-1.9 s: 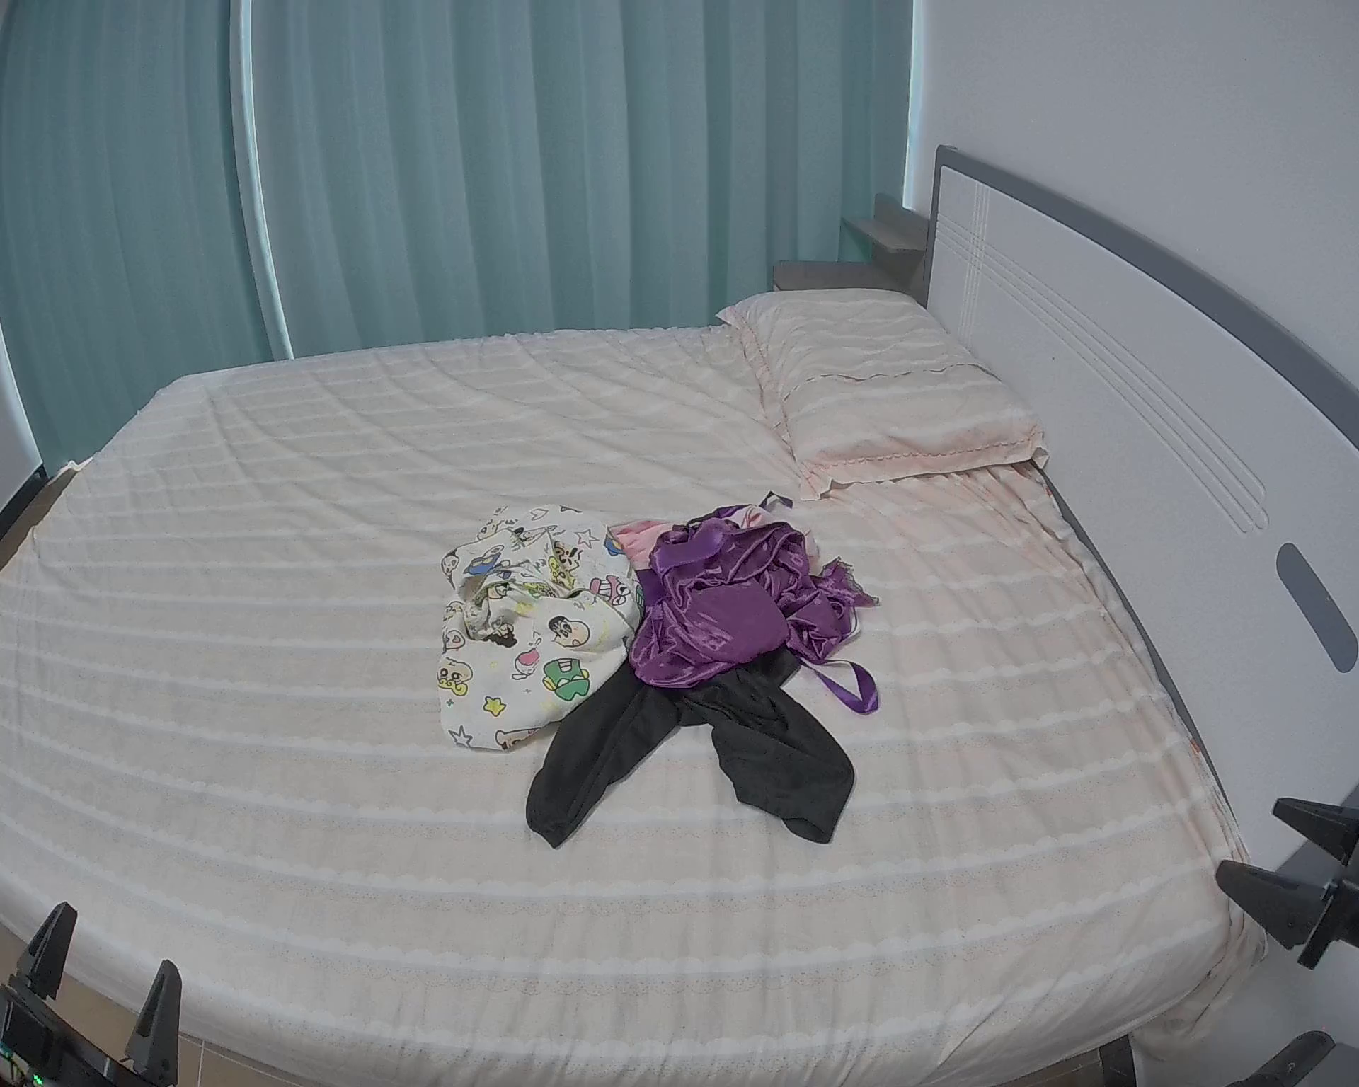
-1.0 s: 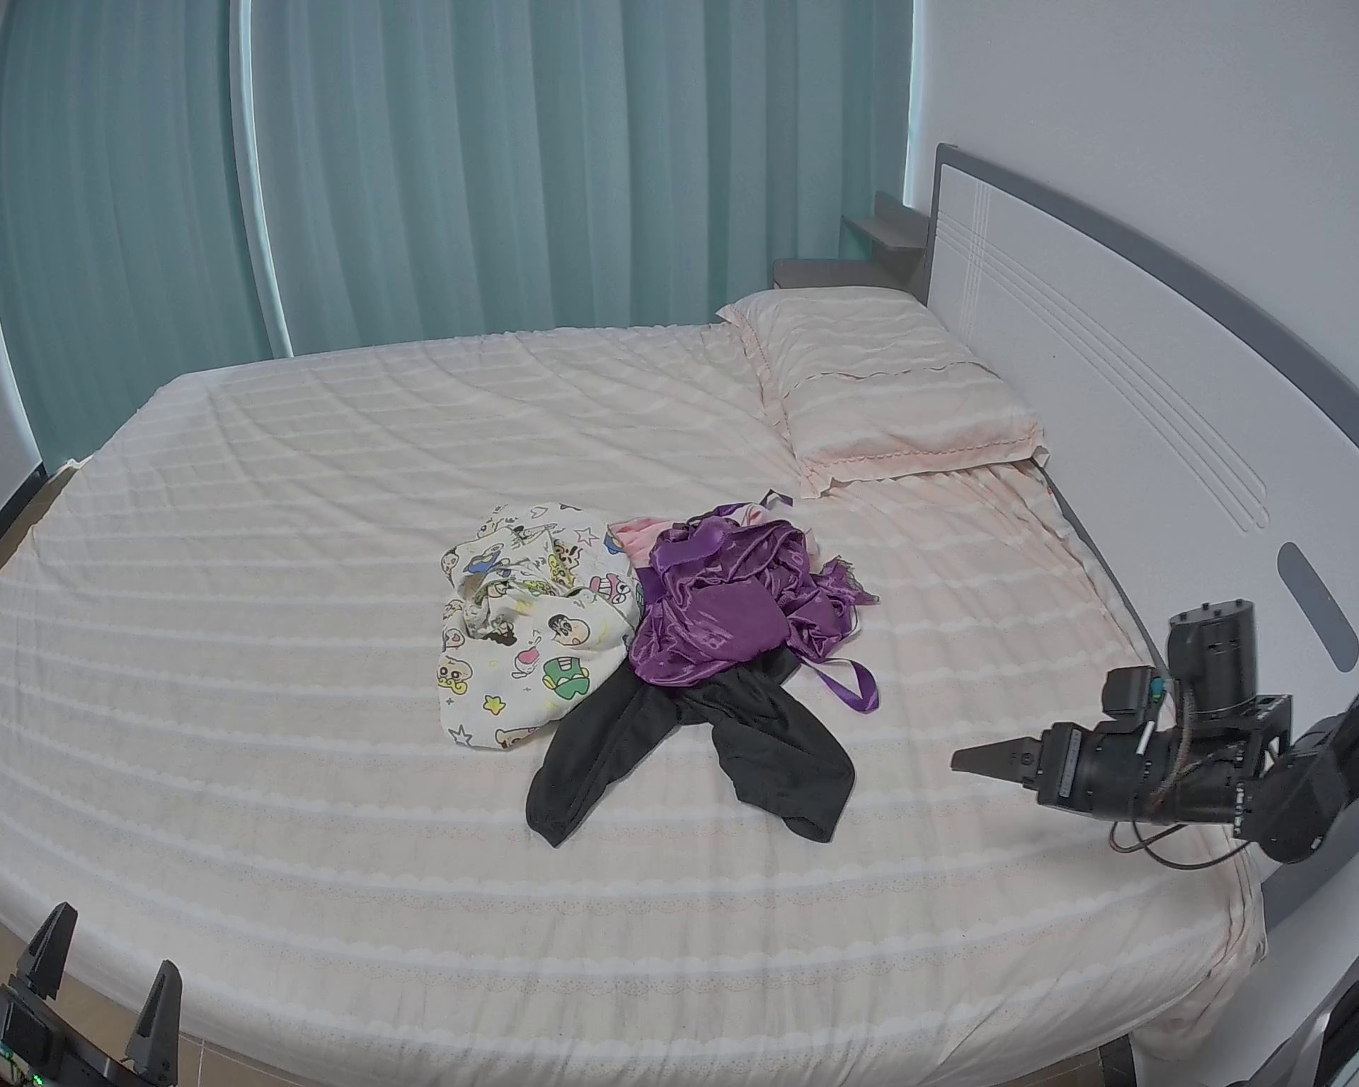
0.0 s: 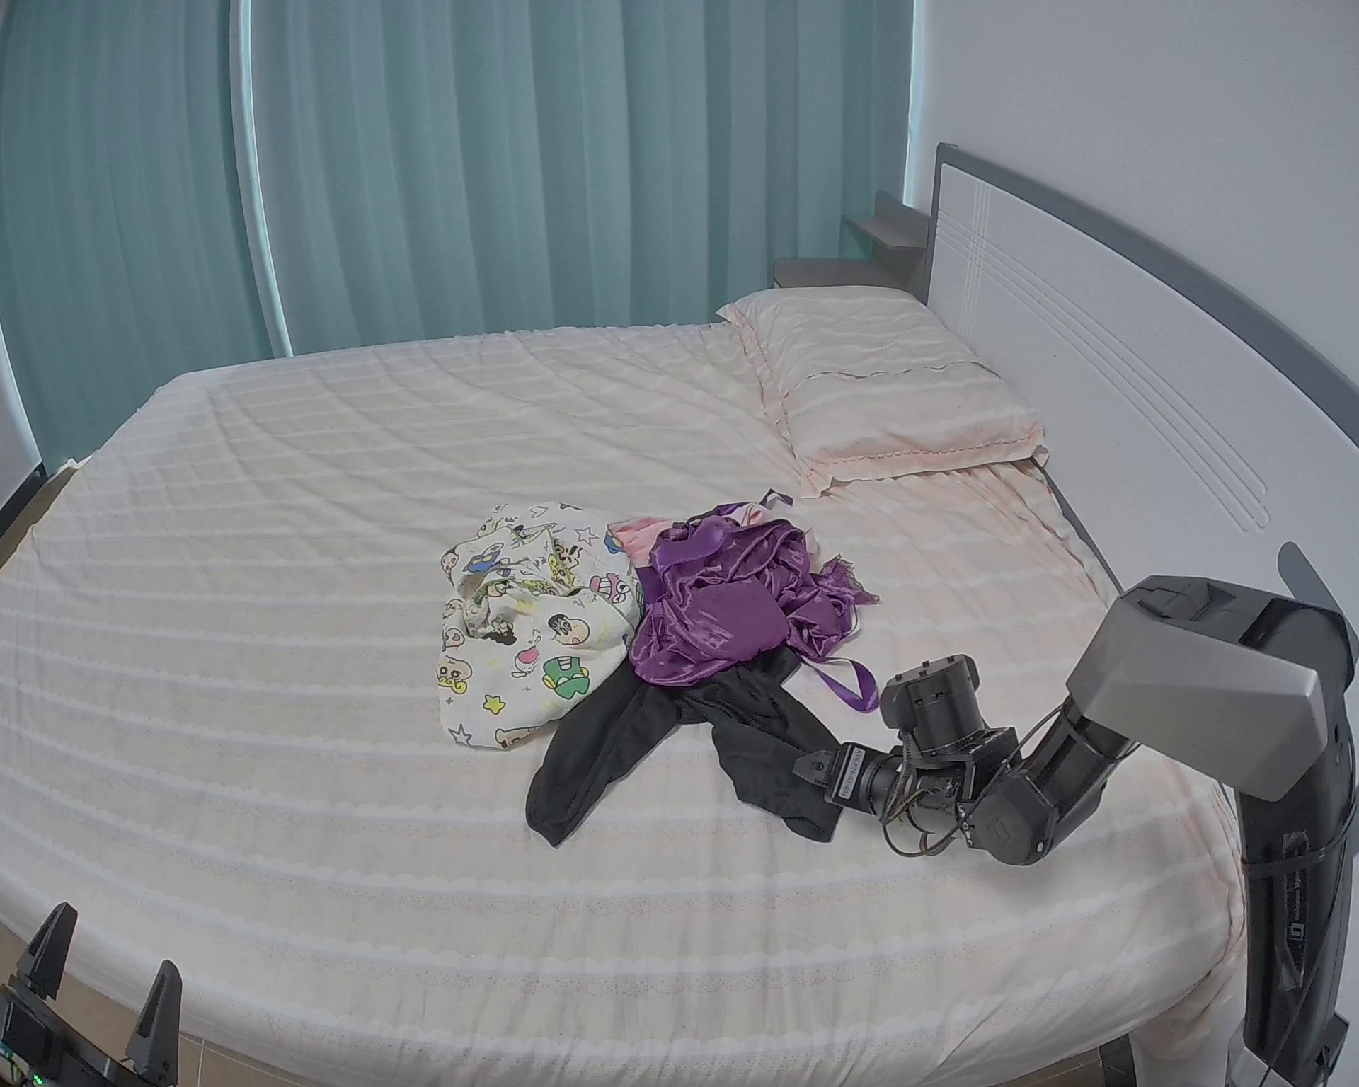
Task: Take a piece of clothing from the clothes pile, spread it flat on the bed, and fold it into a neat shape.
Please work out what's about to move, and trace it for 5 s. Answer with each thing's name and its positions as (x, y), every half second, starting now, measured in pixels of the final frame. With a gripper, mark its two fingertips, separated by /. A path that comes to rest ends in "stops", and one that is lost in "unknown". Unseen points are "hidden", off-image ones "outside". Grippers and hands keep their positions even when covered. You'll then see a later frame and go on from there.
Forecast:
black T-shirt: (696, 718) (696, 718) (696, 718) (712, 721) (728, 728) (737, 732) stops
robot's left gripper: (70, 907)/(168, 963) (70, 907)/(168, 963) (71, 908)/(168, 963) (71, 907)/(168, 963) (68, 903)/(171, 966) (93, 867)/(184, 937) (237, 865)/(329, 920) (398, 867)/(495, 867) (487, 819)/(582, 799) (515, 803)/(604, 782) (554, 792)/(560, 791)
robot's right gripper: (803, 764)/(884, 791) (760, 761)/(842, 786) (779, 775)/(785, 777) (824, 794)/(829, 796) (883, 805)/(887, 807) (895, 807)/(899, 810) (897, 809)/(901, 812) (895, 816)/(900, 819) (898, 825)/(902, 828) stops

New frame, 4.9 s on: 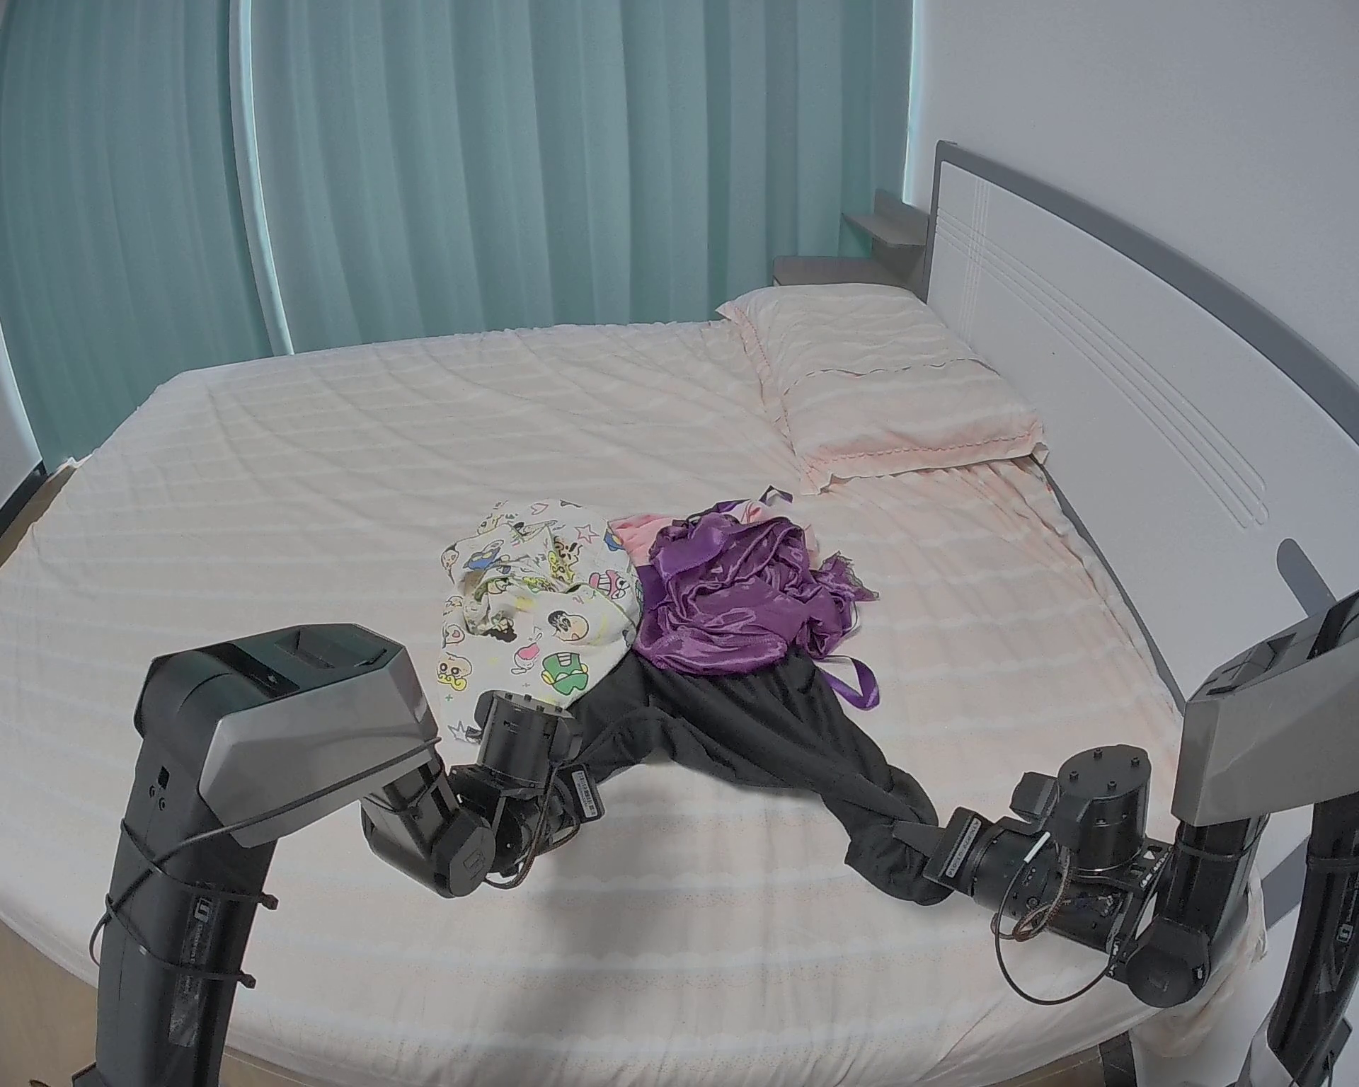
black T-shirt: (743, 739) (739, 735) (752, 722) (752, 752) (743, 773) (742, 753) (744, 743) (741, 752) (729, 767) (725, 780) (723, 791)
robot's left gripper: (558, 788)/(564, 787) (527, 772)/(533, 769) (515, 662)/(522, 658) (462, 668)/(467, 664) (452, 705)/(457, 700) (447, 706)/(453, 701) (442, 699)/(448, 695) (436, 693)/(441, 688) (434, 692)/(440, 687) (425, 683)/(430, 678) (422, 680)/(427, 675)
robot's right gripper: (901, 826)/(905, 828) (898, 805)/(903, 808) (989, 558)/(991, 563) (1009, 567)/(1010, 571) (1007, 623)/(1008, 626) (1018, 614)/(1019, 617) (1020, 613)/(1021, 616) (1015, 617)/(1016, 620) stops

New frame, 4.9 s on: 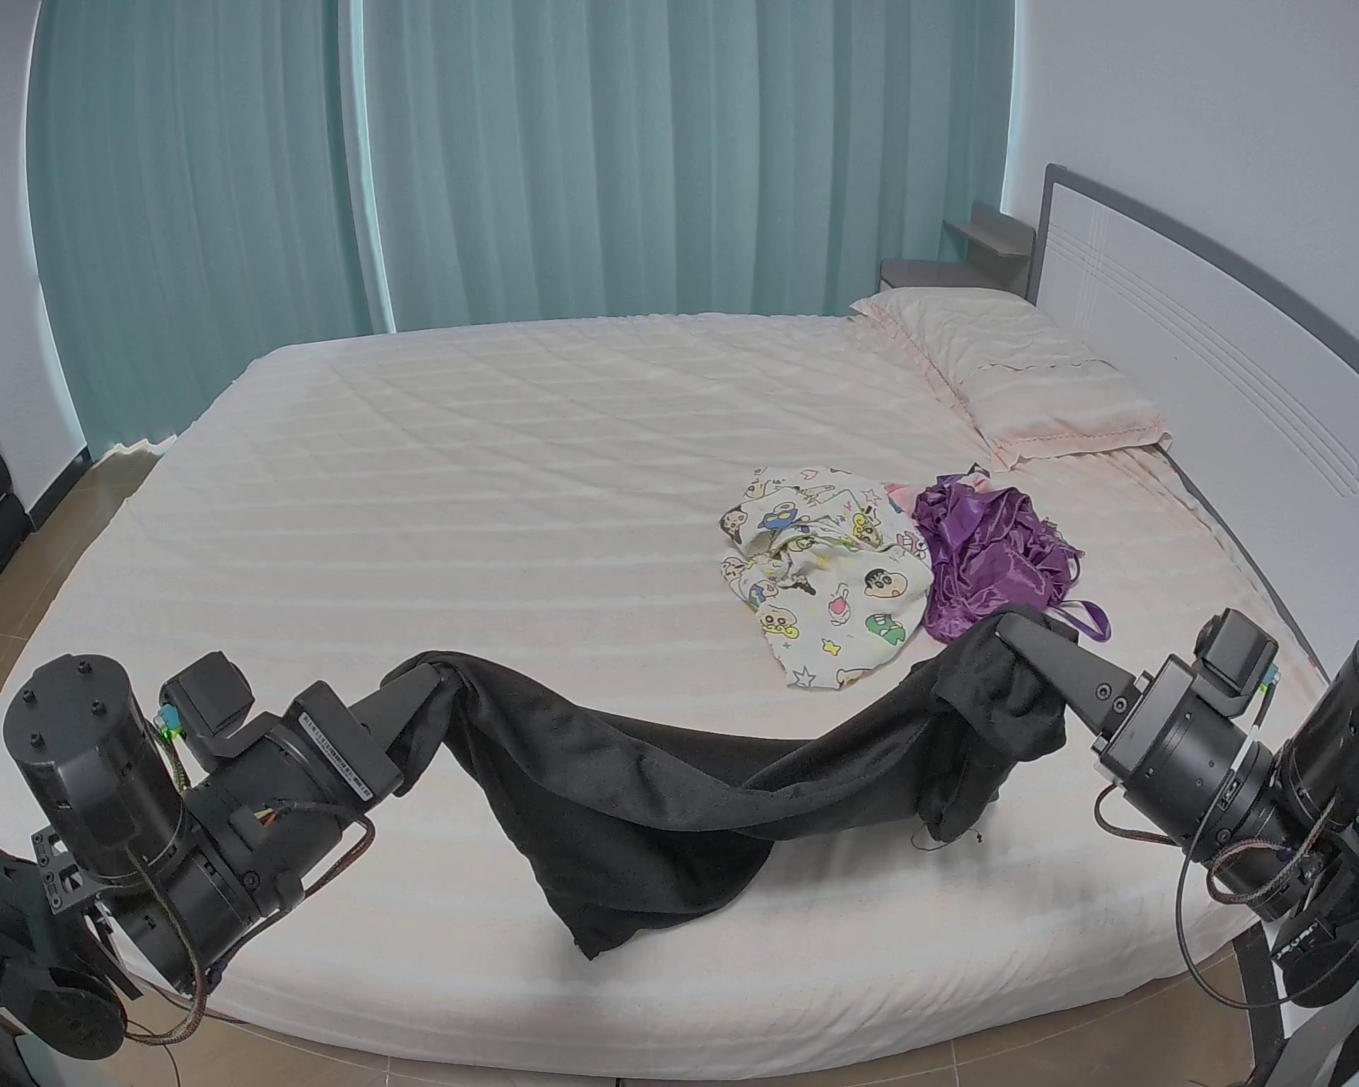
black T-shirt: (722, 790) (726, 794) (730, 798) (733, 802) (739, 799) (772, 755) (803, 696) (760, 671) (754, 692) (758, 744) (763, 795)
robot's left gripper: (423, 680)/(428, 675) (422, 680)/(427, 675) (421, 679)/(426, 674) (418, 678)/(423, 673) (420, 707)/(426, 703) (370, 684)/(374, 680) (312, 609)/(317, 604) (321, 508)/(326, 500) (407, 527)/(413, 520) (461, 579)/(466, 573) (433, 656)/(498, 595)
robot's right gripper: (1010, 623)/(1011, 626) (1010, 623)/(1011, 626) (1006, 626)/(1007, 629) (1003, 606)/(1005, 609) (1024, 671)/(1025, 673) (1134, 653)/(1132, 655) (1305, 249)/(1300, 258) (1087, 236)/(1088, 245) (995, 338)/(997, 344) (949, 432)/(952, 438) (899, 503)/(956, 559)

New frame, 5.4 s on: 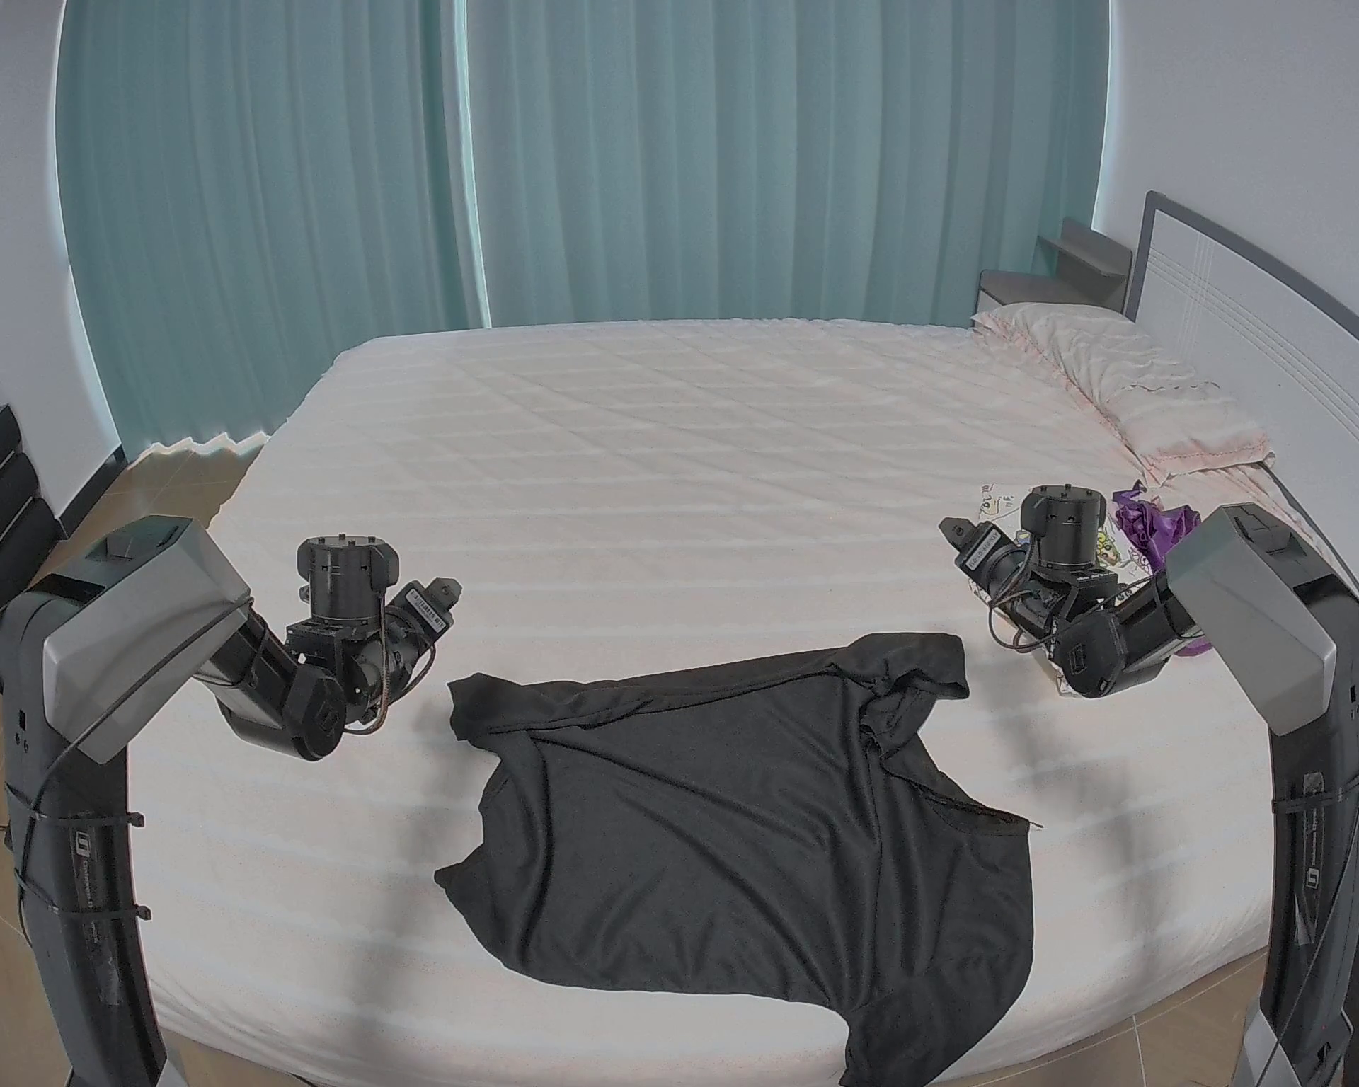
black T-shirt: (767, 836) (767, 836) (767, 836) (762, 783) (758, 762) (758, 762) (758, 762) (757, 762) (755, 763) (753, 764) (733, 773)
robot's left gripper: (392, 653)/(453, 590) (384, 782)/(448, 721) (428, 872)/(486, 803) (441, 887)/(502, 821) (439, 829)/(515, 780) (467, 798)/(548, 754) (406, 812)/(465, 746) (414, 814)/(472, 749) (455, 810)/(459, 807) (425, 833)/(429, 830) (374, 918)/(379, 915)
robot's right gripper: (949, 526)/(1006, 580) (966, 627)/(1025, 682) (1005, 742)/(1054, 807) (1008, 768)/(1053, 832) (1004, 769)/(1049, 832) (1000, 767)/(1044, 830) stops

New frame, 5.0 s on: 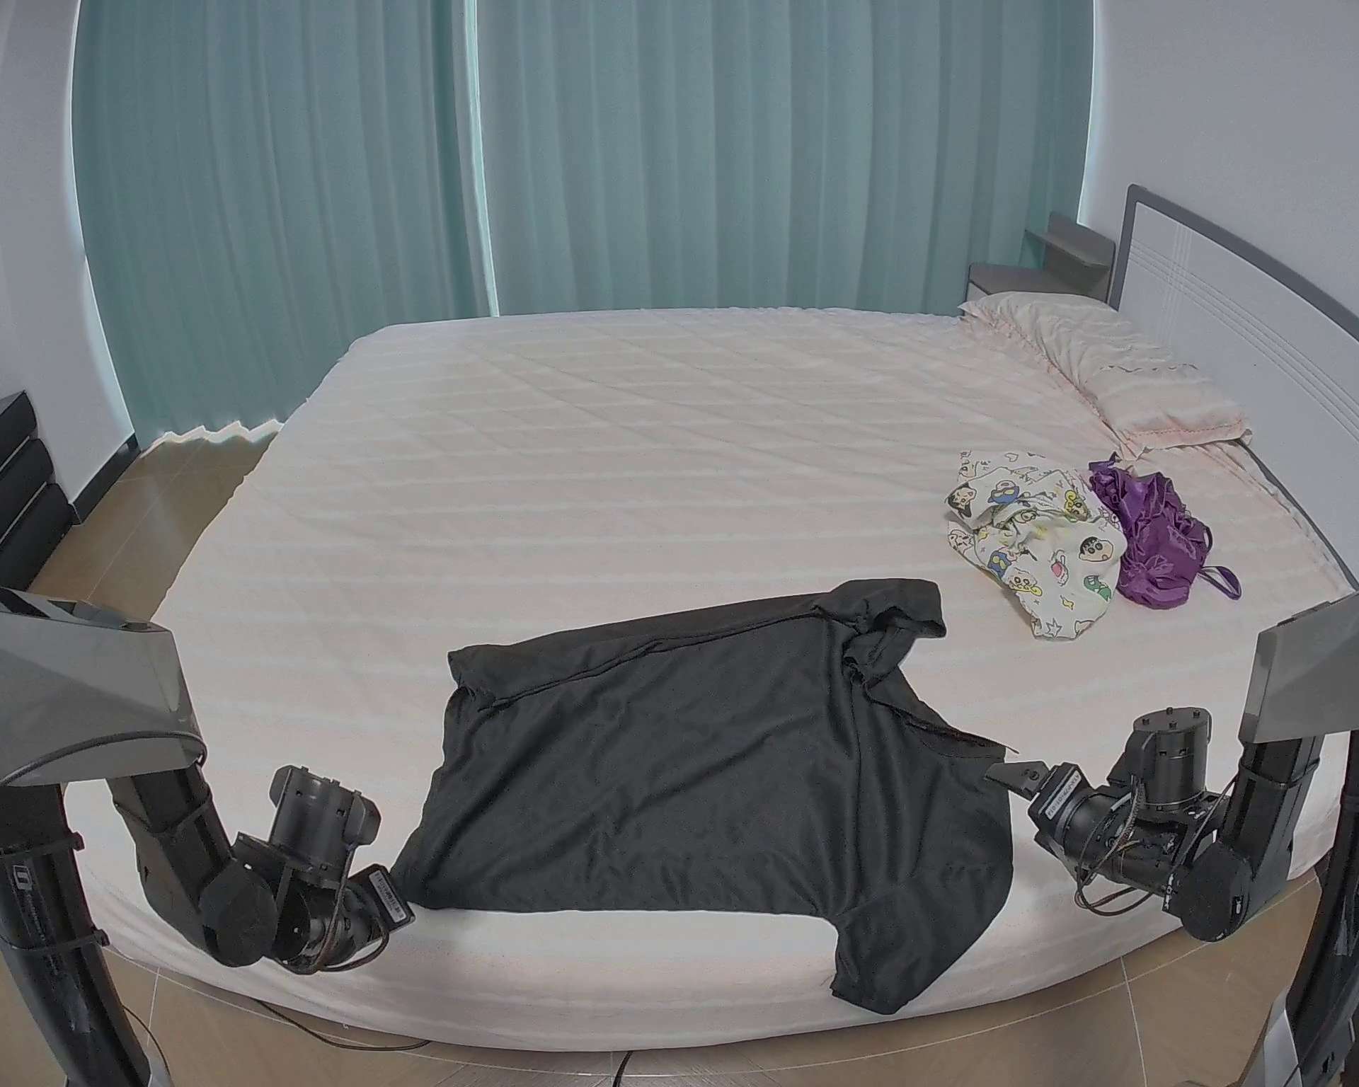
black T-shirt: (733, 773) (733, 773) (733, 773) (733, 789) (733, 806) (730, 834) stops
robot's left gripper: (374, 918)/(379, 915) (364, 926)/(378, 919) (394, 891)/(455, 825) (428, 869)/(473, 791) (422, 877)/(465, 798) stops
robot's right gripper: (993, 771)/(1039, 833) (990, 769)/(1036, 831) (954, 716)/(1017, 762) (900, 702)/(982, 717) (891, 694)/(974, 703) (869, 712)/(953, 719) (920, 710)/(929, 711) (985, 682)/(989, 683) (967, 655)/(1026, 690) (972, 709)/(1039, 735) (950, 760)/(1004, 770)

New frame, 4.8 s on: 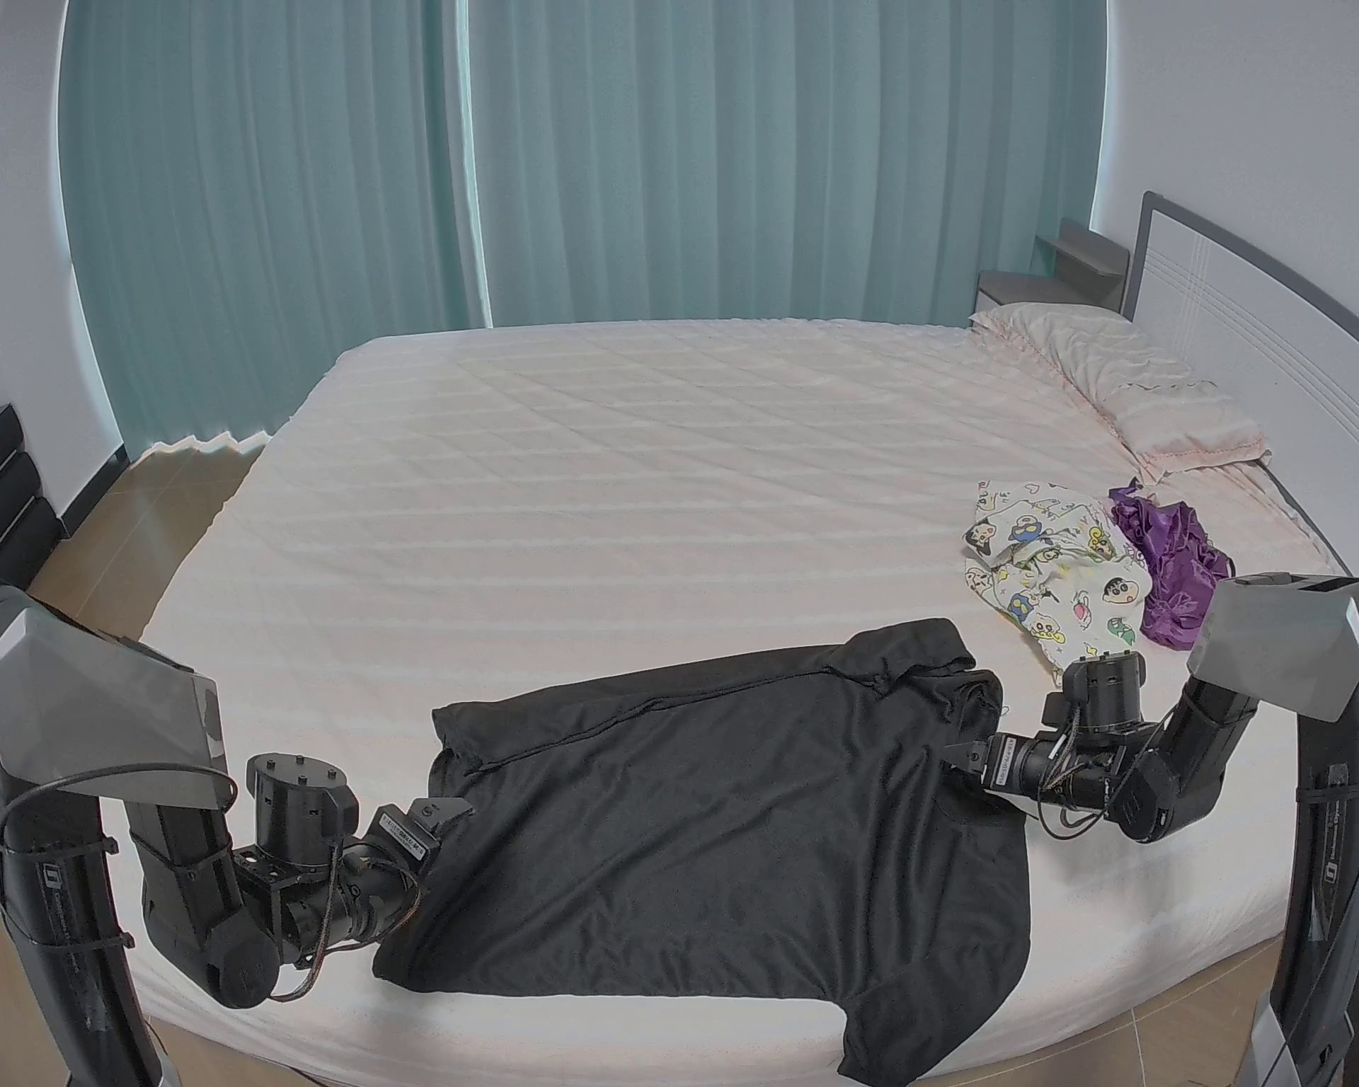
robot's left gripper: (422, 886)/(466, 809) (422, 886)/(466, 808) (422, 887)/(466, 809) (421, 884)/(464, 806) (420, 798)/(468, 723) (452, 758)/(508, 691) (459, 758)/(517, 705) (473, 694)/(477, 690) (423, 640)/(426, 636) stops
robot's right gripper: (950, 750)/(1021, 765) (987, 765)/(991, 766) (1036, 741)/(1040, 742) (1032, 740)/(1075, 749) (1012, 686)/(1077, 714) (988, 682)/(1053, 719) (976, 684)/(1040, 723) (947, 651)/(1004, 705) (888, 621)/(939, 690) (853, 620)/(904, 686) (880, 623)/(883, 626)

